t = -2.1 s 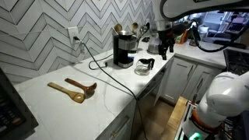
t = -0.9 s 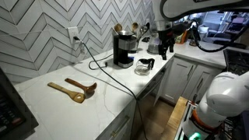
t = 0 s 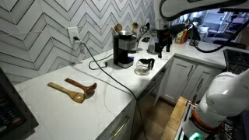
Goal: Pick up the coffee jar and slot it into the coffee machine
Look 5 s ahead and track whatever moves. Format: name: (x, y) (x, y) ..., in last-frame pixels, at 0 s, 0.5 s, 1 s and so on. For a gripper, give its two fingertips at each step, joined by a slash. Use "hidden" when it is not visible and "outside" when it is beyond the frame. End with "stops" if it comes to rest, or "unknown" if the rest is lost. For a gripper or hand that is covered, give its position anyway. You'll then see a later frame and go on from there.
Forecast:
gripper: (168, 52)/(161, 58) (167, 51)/(157, 52) (171, 51)/(160, 51) (170, 51)/(159, 51) (170, 52)/(160, 52) (172, 59)/(161, 57) (169, 63)/(159, 59) (165, 66)/(157, 61) (161, 67)/(154, 62) (160, 67)/(153, 61) (157, 65)/(151, 60)

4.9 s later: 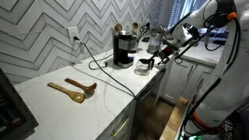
glass coffee jar with black handle: (144, 67) (144, 67) (144, 67) (144, 67) (143, 66) (142, 66) (140, 63) (139, 60) (138, 58) (136, 57) (134, 57)
gripper: (157, 65)/(151, 60) (154, 65)/(149, 60) (152, 64)/(148, 60) (153, 64)/(147, 59) (150, 63)/(148, 61) (150, 63)/(148, 61) (150, 60)/(148, 58) (149, 56)/(147, 54) (146, 55)/(145, 53) (145, 55)/(143, 54) (142, 54)/(140, 52)

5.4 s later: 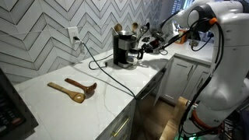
glass coffee jar with black handle: (133, 56) (131, 56) (130, 56) (129, 56) (129, 55) (129, 55) (128, 55) (129, 54) (128, 54) (127, 54) (126, 54)
black and silver coffee machine: (124, 49) (124, 49) (123, 49) (123, 49) (122, 49) (122, 49) (121, 49) (121, 49) (120, 49) stops
gripper: (140, 54)/(139, 52) (138, 54)/(137, 52) (138, 54)/(136, 52) (137, 54)/(135, 52) (136, 53)/(135, 52) (136, 53)/(134, 50) (135, 52)/(134, 51) (135, 50)/(134, 49) (133, 50)/(132, 48) (133, 51)/(132, 50) (132, 51)/(131, 50)

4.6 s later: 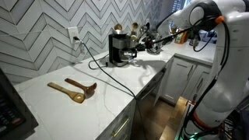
gripper: (132, 51)/(132, 50) (131, 51)/(131, 50) (131, 52)/(130, 50) (129, 51)/(128, 50) (128, 51)/(128, 50) (129, 52)/(128, 50) (129, 52)/(128, 50) (131, 53)/(130, 49) (132, 54)/(130, 49) (138, 55)/(134, 50) (148, 53)/(141, 48)

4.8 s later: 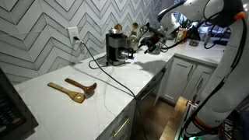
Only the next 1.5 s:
gripper: (144, 54)/(138, 49) (153, 50)/(144, 45) (161, 46)/(151, 42) (166, 42)/(154, 39)

